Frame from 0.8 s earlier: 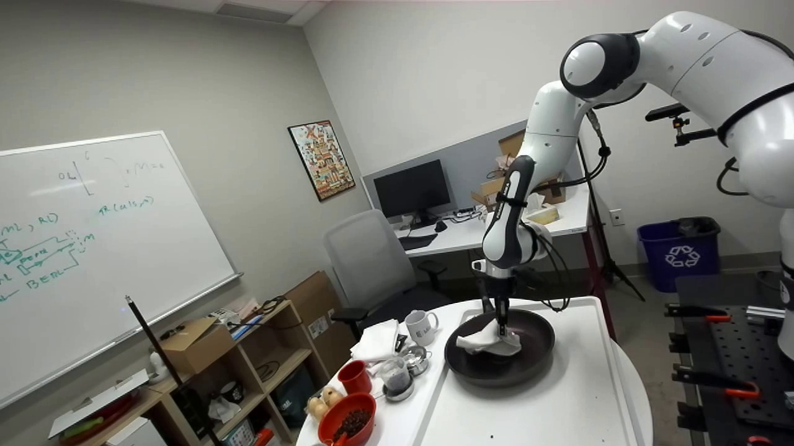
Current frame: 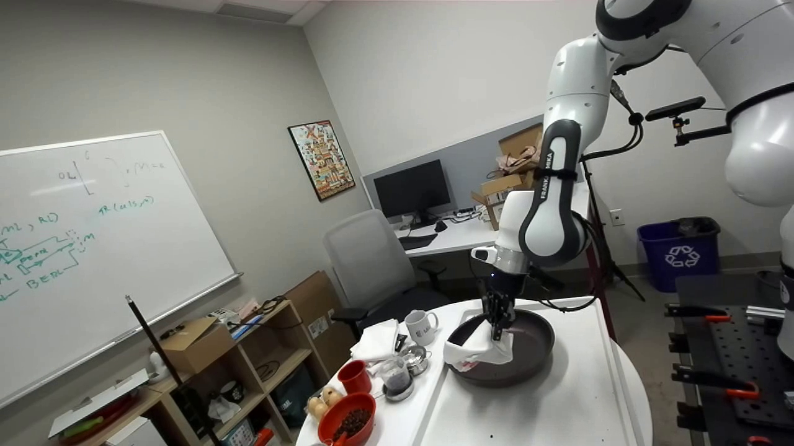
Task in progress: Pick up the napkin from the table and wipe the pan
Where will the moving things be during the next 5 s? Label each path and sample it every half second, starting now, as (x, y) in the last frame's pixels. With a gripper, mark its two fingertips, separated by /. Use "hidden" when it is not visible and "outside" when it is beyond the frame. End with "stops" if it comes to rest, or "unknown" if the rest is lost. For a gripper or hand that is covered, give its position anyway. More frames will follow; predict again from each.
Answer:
white napkin with red stripes: (479, 348) (492, 363) (504, 377) (504, 402) (505, 418) stops
gripper: (491, 338)/(493, 340) (499, 361)/(501, 364) (513, 366)/(516, 369) (518, 398)/(521, 401) (528, 428)/(531, 431) (528, 436)/(531, 439) (524, 433)/(527, 436) (519, 427)/(532, 442) (510, 416)/(537, 445) (498, 406)/(523, 436) (480, 378)/(500, 408)

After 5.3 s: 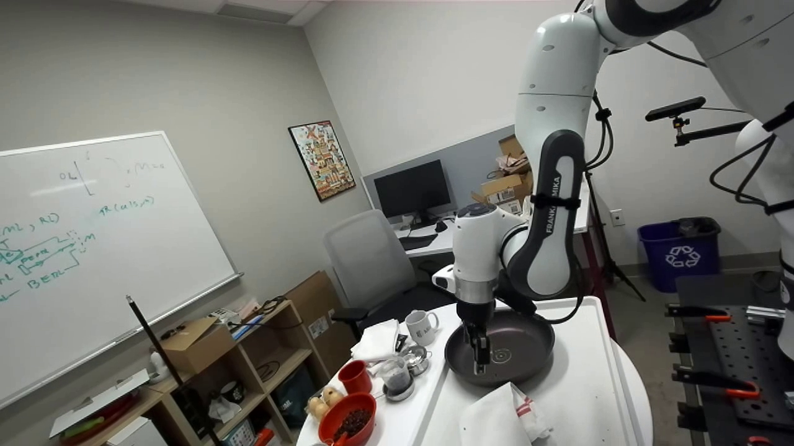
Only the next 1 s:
gripper: (467, 344)/(477, 372) (463, 303)/(461, 328) (479, 288)/(472, 311)

